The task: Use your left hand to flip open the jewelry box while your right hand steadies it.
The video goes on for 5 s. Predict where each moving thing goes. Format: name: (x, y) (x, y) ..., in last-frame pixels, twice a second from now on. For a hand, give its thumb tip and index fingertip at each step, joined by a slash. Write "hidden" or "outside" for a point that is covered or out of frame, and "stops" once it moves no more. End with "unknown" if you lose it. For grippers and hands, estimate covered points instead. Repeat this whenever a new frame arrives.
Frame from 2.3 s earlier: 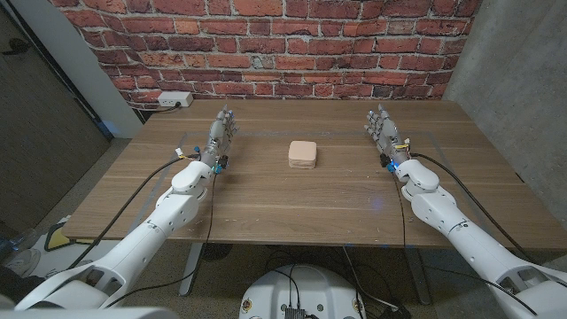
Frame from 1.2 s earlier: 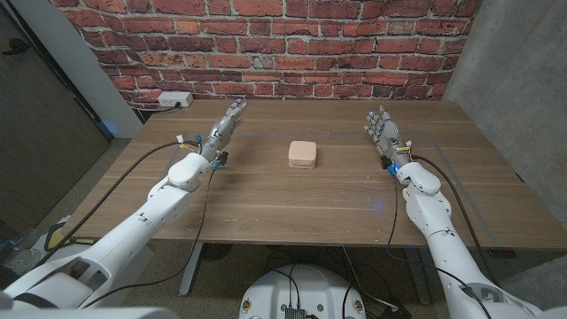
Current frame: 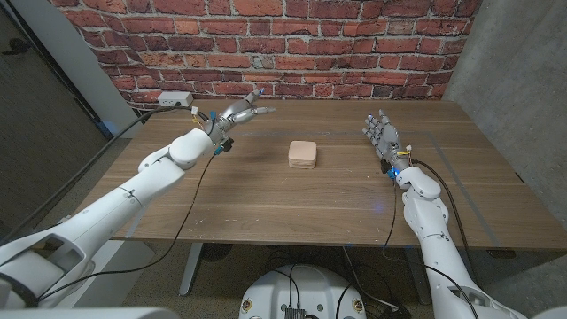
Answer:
left robot hand: (274, 110)/(262, 90) (282, 114)/(269, 89) (288, 121)/(282, 93) (293, 130)/(292, 99) (297, 139)/(298, 106) (297, 145)/(300, 115) (294, 149)/(299, 122) (293, 152)/(300, 126) (293, 155)/(301, 128) (297, 160)/(306, 134) (298, 163)/(308, 138)
right robot hand: (380, 111)/(369, 116) (381, 112)/(369, 117) (382, 112)/(370, 118) (382, 113)/(371, 119) (383, 114)/(372, 121) (385, 117)/(373, 122) (386, 119)/(374, 124) (387, 121)/(375, 126) stops

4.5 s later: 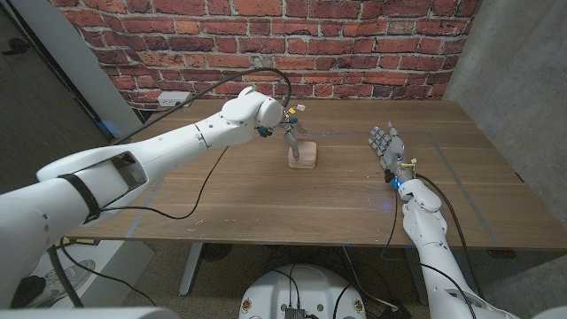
pink jewelry box: (303, 154) (303, 154) (302, 156) (302, 158) (302, 159) (303, 159) (302, 159) (301, 157) (299, 158) (302, 148) (306, 136)
left robot hand: (297, 160)/(306, 134) (298, 163)/(308, 138) (298, 167)/(309, 141) (298, 170)/(309, 144) (298, 171)/(310, 145) (297, 171)/(310, 146) (296, 172)/(310, 148) (295, 172)/(308, 147) (294, 173)/(306, 147) (297, 164)/(306, 135) (301, 153)/(306, 120)

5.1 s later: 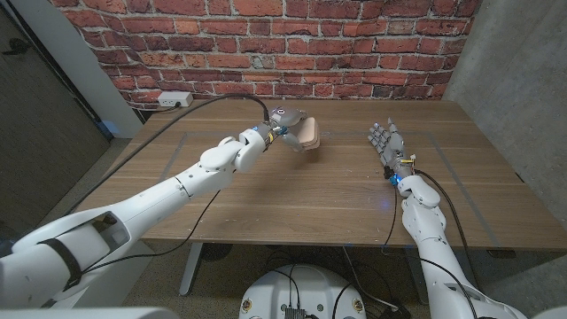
pink jewelry box: (307, 134) (307, 129) (307, 123) (309, 121) (314, 119) (321, 118) (325, 119) (331, 124) (336, 126) (341, 129) (343, 130)
left robot hand: (302, 151)/(306, 117) (304, 144)/(303, 112) (305, 137)/(300, 107) (310, 133)/(303, 105) (318, 130)/(308, 107) (326, 128)/(314, 107) (330, 128)/(318, 108) (336, 132)/(325, 112) (341, 134)/(331, 115) (346, 137)/(336, 117) (348, 137)/(338, 118)
right robot hand: (389, 119)/(376, 124) (387, 117)/(374, 122) (385, 115)/(373, 120) (378, 114)/(368, 116) (369, 113)/(362, 110) (362, 114)/(358, 109) (358, 115)/(357, 109) (350, 116)/(356, 108) (347, 118)/(354, 109) stops

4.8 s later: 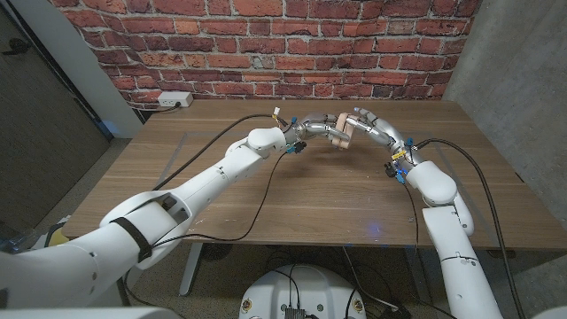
pink jewelry box: (343, 130) (343, 129) (343, 127) (343, 126) (339, 123) (340, 122) (342, 120) (343, 117) (342, 113) (342, 109) (341, 105)
left robot hand: (348, 138)/(338, 119) (348, 136)/(338, 117) (348, 134)/(338, 116) (348, 132)/(338, 114) (346, 128)/(336, 111) (345, 125)/(335, 109) (345, 123)/(335, 108) (344, 118)/(333, 107) (342, 112)/(330, 105) (340, 105)/(326, 102) (337, 97)/(321, 98)
right robot hand: (346, 120)/(355, 109) (346, 119)/(353, 109) (345, 118)/(351, 108) (345, 118)/(349, 108) (345, 113)/(347, 106) (345, 114)/(348, 104) (346, 114)/(350, 102) (348, 113)/(352, 101) (352, 109)/(356, 98) (355, 106)/(360, 95) (362, 103)/(365, 94)

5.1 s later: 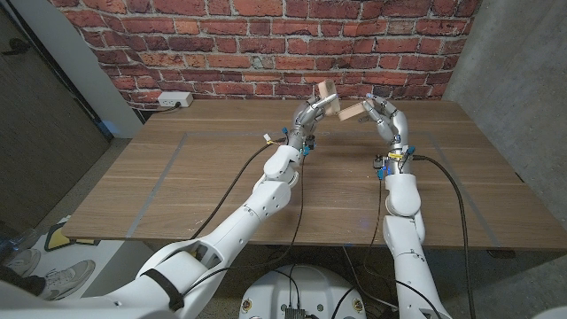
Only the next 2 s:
right robot hand: (363, 103)/(367, 95) (382, 100)/(384, 94) (389, 98)/(392, 93) (382, 98)/(385, 91) (375, 97)/(378, 88)

